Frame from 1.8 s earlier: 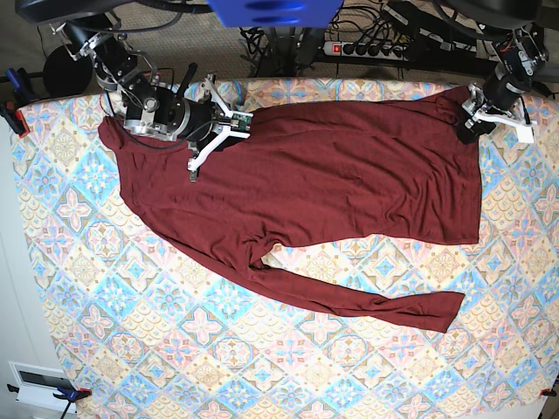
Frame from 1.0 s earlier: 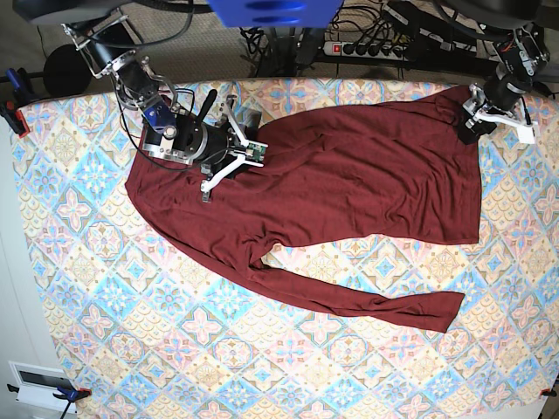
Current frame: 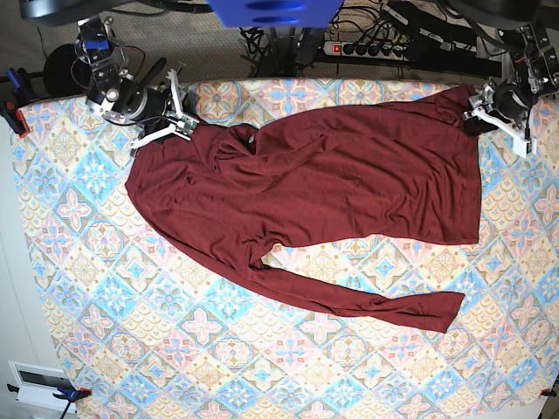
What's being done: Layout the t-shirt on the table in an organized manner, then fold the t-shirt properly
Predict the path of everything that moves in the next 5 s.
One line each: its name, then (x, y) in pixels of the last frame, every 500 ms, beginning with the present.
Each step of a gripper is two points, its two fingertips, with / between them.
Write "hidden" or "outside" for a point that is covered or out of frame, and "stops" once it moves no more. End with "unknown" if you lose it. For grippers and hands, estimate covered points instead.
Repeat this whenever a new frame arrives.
dark red long-sleeved t-shirt: (314, 196) (314, 196) (314, 196) (301, 193) (281, 189) (281, 189) (281, 189) (281, 189) (285, 187) stops
robot's left gripper: (482, 131)/(467, 135) (481, 131)/(466, 135) (481, 131)/(466, 135) (481, 131)/(466, 135) (481, 131)/(466, 135) (457, 124)/(442, 124) (422, 117)/(403, 115) (384, 129)/(379, 128) (435, 126)/(434, 126) (447, 126)/(446, 126) (447, 121)/(446, 121)
robot's right gripper: (184, 115)/(177, 128) (181, 107)/(175, 119) (179, 105)/(174, 119) (169, 127)/(168, 129) (107, 147)/(107, 149) (108, 148)/(108, 150) (110, 149)/(109, 150) (113, 153)/(112, 155) (118, 148)/(118, 150) (118, 131)/(117, 133) (104, 115)/(103, 119)

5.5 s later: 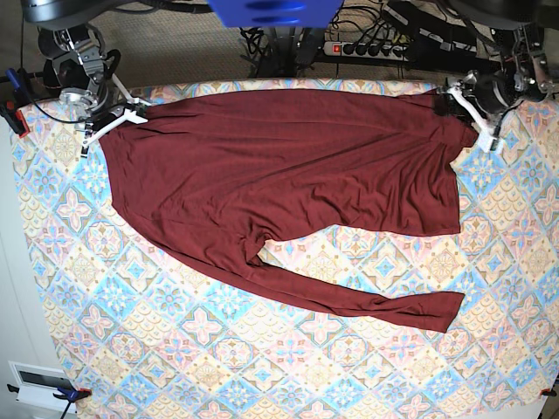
dark red long-sleeved t-shirt: (283, 182) (284, 181) (283, 181) (283, 181) (282, 181) (282, 181) (282, 181) (280, 180) (278, 177) (281, 165) (279, 161)
robot's left gripper: (457, 118)/(437, 114) (501, 169)/(481, 173) (476, 215)/(457, 224) (453, 228)/(435, 237) (436, 230)/(435, 231) (443, 236)/(442, 236) (443, 238)/(443, 238) (441, 241)/(440, 241) (453, 223)/(453, 223) (481, 183)/(481, 184) (474, 148)/(473, 148)
robot's right gripper: (98, 122)/(96, 129) (105, 156)/(102, 163) (125, 176)/(122, 182) (115, 179)/(111, 185) (114, 230)/(109, 235) (127, 220)/(114, 227) (147, 222)/(135, 228) (138, 228)/(138, 228) (102, 225)/(102, 225) (82, 192)/(82, 192) (83, 174)/(82, 174)

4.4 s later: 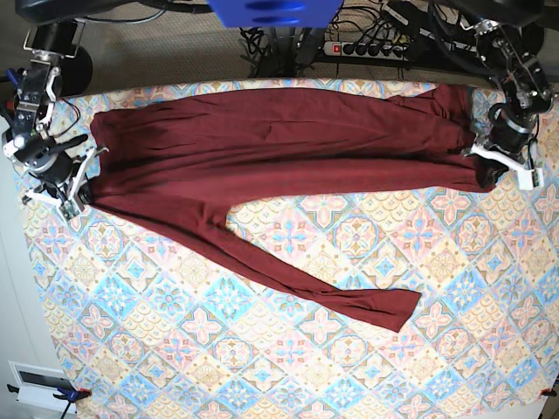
robot's left gripper: (480, 189)/(479, 189) (475, 154)/(474, 154) (441, 150)/(441, 150) (477, 147)/(471, 149) (480, 167)/(466, 172) (501, 174)/(490, 182) (500, 174)/(489, 182) (500, 174)/(489, 182) (491, 171)/(479, 179) (486, 168)/(473, 176) (480, 169)/(468, 176)
robot's right gripper: (86, 198)/(86, 198) (82, 177)/(81, 177) (94, 155)/(94, 155) (84, 147)/(79, 150) (93, 166)/(84, 174) (178, 233)/(170, 243) (191, 219)/(178, 232) (210, 218)/(198, 230) (212, 223)/(211, 224) (227, 143)/(227, 144) (240, 110)/(239, 110)

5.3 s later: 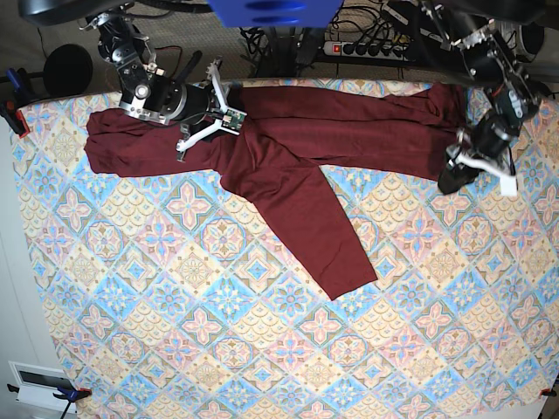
dark red long-sleeved t-shirt: (283, 155) (283, 155) (283, 155) (283, 155) (286, 151) (286, 151) (286, 151) (287, 150) (287, 147) (286, 141) (283, 136)
robot's left gripper: (458, 186)/(444, 191) (383, 235)/(366, 238) (345, 242)/(329, 250) (335, 241)/(334, 241) (376, 241)/(375, 241) (394, 225)/(390, 228) (376, 225)/(366, 234) (359, 231)/(353, 236) (377, 233)/(377, 233) (397, 216)/(396, 216) (416, 175)/(415, 175)
robot's right gripper: (233, 116)/(228, 127) (220, 127)/(214, 139) (221, 128)/(215, 140) (210, 139)/(203, 151) stops

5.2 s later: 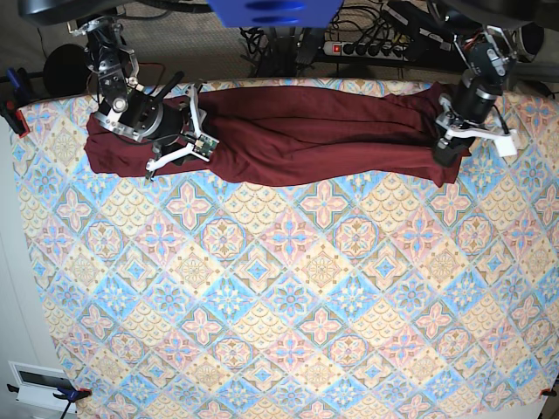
dark red long-sleeved t-shirt: (282, 134) (282, 134) (282, 134) (282, 134) (282, 134) (282, 134) (282, 134) (305, 140) (321, 146) (306, 144) (296, 143)
robot's left gripper: (441, 167)/(440, 168) (453, 153)/(453, 153) (442, 132)/(429, 137) (497, 148)/(481, 158) (484, 143)/(468, 150) (458, 136)/(442, 141) (433, 138)/(430, 138) (488, 171)/(486, 172) (507, 200)/(505, 201) (421, 176)/(419, 176) (368, 174)/(366, 174)

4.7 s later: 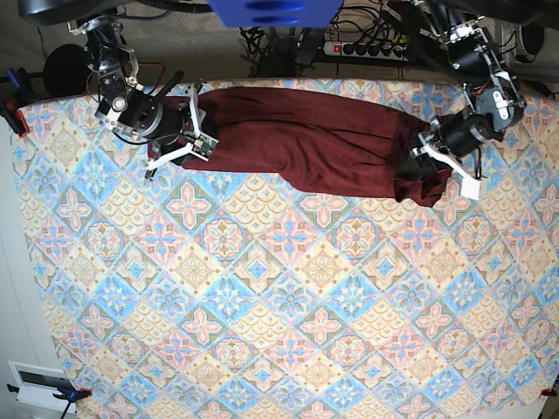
dark red long-sleeved t-shirt: (300, 143) (293, 142) (294, 143) (294, 143) (294, 143) (296, 143) (301, 143) (293, 145) (227, 159) (239, 159) (251, 159)
robot's left gripper: (406, 179)/(404, 180) (363, 176)/(361, 177) (343, 165)/(331, 164) (419, 180)/(408, 183) (422, 177)/(411, 181) (422, 177)/(411, 180) (422, 177)/(410, 180) (423, 177)/(412, 181) (422, 165)/(421, 166) (345, 159)/(345, 159) (332, 159)/(331, 159)
robot's right gripper: (206, 140)/(199, 152) (206, 140)/(199, 152) (206, 141)/(199, 152) (169, 163)/(160, 173) (150, 145)/(134, 154) (165, 125)/(150, 132) (196, 127)/(184, 131) (170, 153)/(168, 154) (103, 198)/(102, 198) (133, 201)/(131, 201) (237, 209)/(235, 211)

